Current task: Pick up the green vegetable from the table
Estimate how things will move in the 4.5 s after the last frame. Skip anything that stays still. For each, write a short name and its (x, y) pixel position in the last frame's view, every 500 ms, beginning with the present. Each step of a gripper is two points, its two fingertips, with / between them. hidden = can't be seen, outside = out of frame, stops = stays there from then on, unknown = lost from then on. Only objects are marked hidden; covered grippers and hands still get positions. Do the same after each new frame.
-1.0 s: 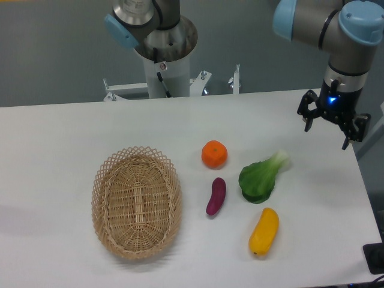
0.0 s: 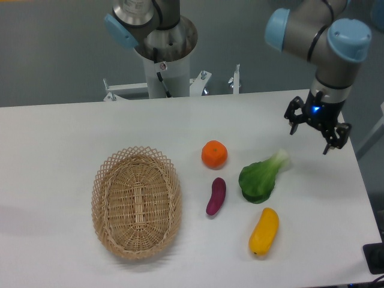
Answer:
green bok choy: (262, 178) (262, 178) (262, 178) (262, 178) (263, 179) (264, 179) (272, 179) (276, 182) (275, 187) (274, 191)
gripper: (327, 150)/(296, 133) (308, 154)/(283, 135) (299, 162)/(276, 143) (292, 164)/(270, 145) (287, 164)/(269, 148) (285, 162)/(275, 153) (291, 161)/(283, 154) (308, 161)/(298, 155) (307, 166)/(295, 160) (291, 170)/(278, 165)

